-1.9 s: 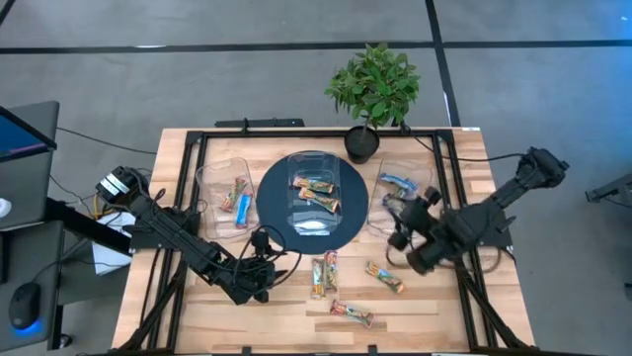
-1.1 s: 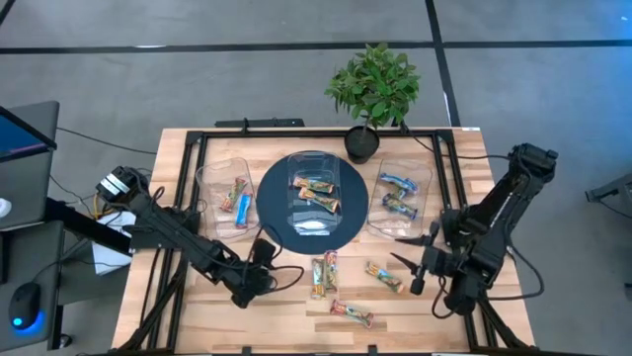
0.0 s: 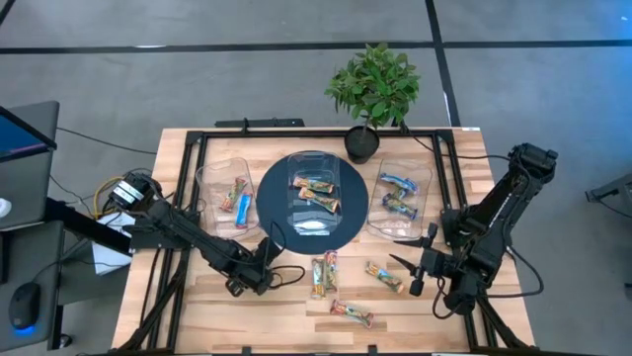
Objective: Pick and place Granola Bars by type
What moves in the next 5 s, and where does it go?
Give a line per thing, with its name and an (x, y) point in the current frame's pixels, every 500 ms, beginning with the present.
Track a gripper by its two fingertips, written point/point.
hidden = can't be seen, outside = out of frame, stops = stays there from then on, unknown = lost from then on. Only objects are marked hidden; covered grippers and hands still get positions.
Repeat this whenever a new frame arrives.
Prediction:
robot's left gripper: (269, 264)/(259, 275) (263, 258)/(255, 271) (264, 263)/(258, 273) (267, 267)/(264, 273) (286, 282)/(283, 288) (283, 276)/(280, 284) (279, 271)/(274, 287) (276, 272)/(272, 287) (276, 272)/(273, 282) stops

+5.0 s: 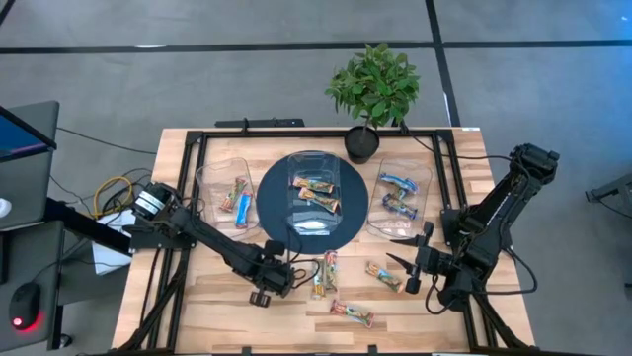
light blue granola bar: hidden hidden (301, 264) (314, 227) (318, 188) stops
robot's left gripper: (277, 273)/(276, 278) (283, 274)/(281, 280) (298, 256)/(296, 262) (309, 209)/(307, 214) (314, 183)/(313, 189) (316, 183)/(316, 189) (309, 180)/(308, 190) (305, 241)/(301, 250) (276, 238)/(275, 248) (272, 250)/(271, 261) (270, 255)/(268, 265)
robot's right gripper: (386, 253)/(390, 242) (386, 253)/(390, 242) (386, 253)/(390, 242) (386, 253)/(390, 241) (387, 253)/(390, 241) (387, 253)/(390, 241) (387, 253)/(390, 241) (385, 255)/(389, 244) (379, 250)/(383, 240) (372, 266)/(374, 255) (366, 283)/(367, 272)

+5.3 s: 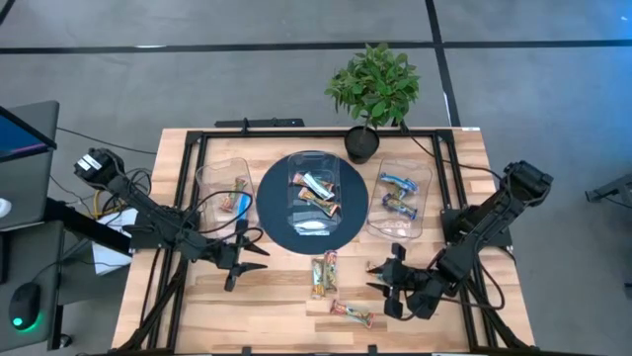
orange granola bar: (384, 277) (384, 277) (384, 277) (384, 277) (384, 277) (384, 277) (384, 277) (384, 277) (385, 277) (380, 281) (368, 282)
robot's right gripper: (366, 283)/(368, 273) (357, 305)/(357, 295) (348, 317)/(347, 300) (343, 309)/(343, 291) (349, 319)/(347, 301) (359, 297)/(362, 280) (367, 284)/(372, 268) (379, 278)/(386, 264) (380, 282)/(387, 268) (379, 284)/(380, 279) (366, 287)/(367, 282)

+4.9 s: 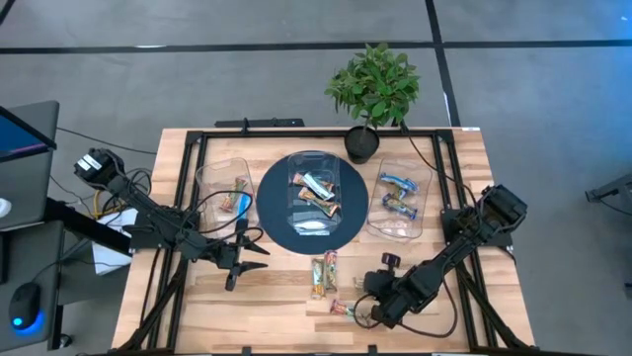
orange granola bar: (373, 286) (345, 265) (318, 192) stops
robot's left gripper: (270, 255)/(268, 265) (270, 254)/(268, 265) (270, 255)/(268, 265) (270, 255)/(268, 265) (270, 254)/(268, 265) (268, 268)/(265, 278) (309, 291)/(305, 301) (344, 310)/(338, 318) (353, 308)/(343, 323) (349, 302)/(338, 319) (341, 303)/(334, 315)
robot's right gripper: (370, 287)/(371, 282) (339, 261)/(340, 256) (317, 190)/(320, 186) (316, 180)/(319, 176) (309, 184)/(317, 172) (318, 221)/(322, 205) (355, 258)/(360, 243) (379, 271)/(385, 257) stops

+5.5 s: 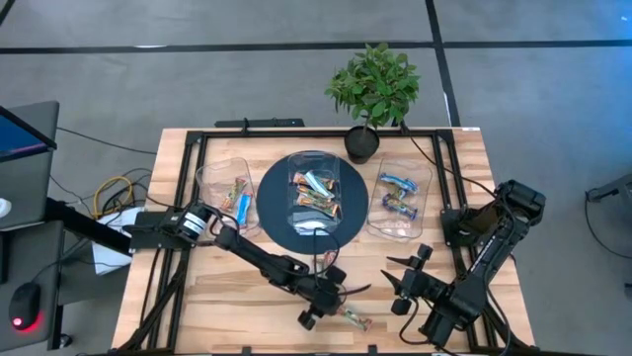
red-ended granola bar: (352, 315) (355, 312) (355, 306) (335, 287) (305, 257) (268, 219) (234, 188) (232, 186) (233, 187) (236, 193) (236, 197)
robot's left gripper: (341, 303)/(337, 310) (346, 306)/(342, 312) (345, 293)/(341, 299) (326, 275)/(322, 281) (289, 242)/(287, 249) (260, 208)/(261, 215) (221, 187)/(225, 193) (217, 192)/(222, 196) (220, 191)/(225, 196) (224, 187)/(230, 191) (221, 195)/(226, 199)

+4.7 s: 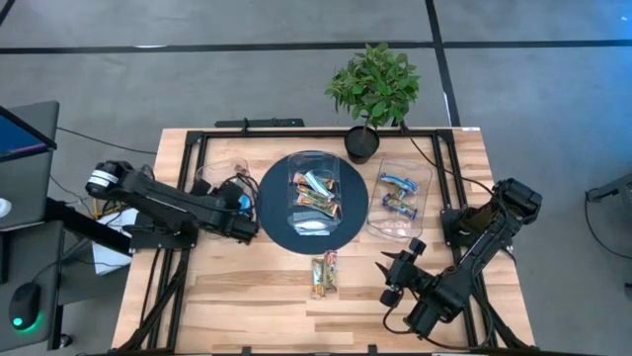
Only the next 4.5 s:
robot's left gripper: (224, 192)/(229, 196) (221, 195)/(226, 199) (222, 194)/(227, 198) (222, 194)/(227, 198) (221, 193)/(229, 199) (226, 193)/(234, 200) (271, 215)/(275, 226) (285, 245)/(285, 258) (263, 236)/(267, 248) (260, 239)/(264, 250)
robot's right gripper: (376, 262)/(381, 253) (376, 262)/(381, 253) (376, 262)/(381, 253) (376, 262)/(381, 253) (376, 262)/(381, 253) (376, 262)/(381, 253) (376, 262)/(380, 253) (367, 269)/(371, 260) (338, 267)/(342, 258) (328, 282)/(330, 273)

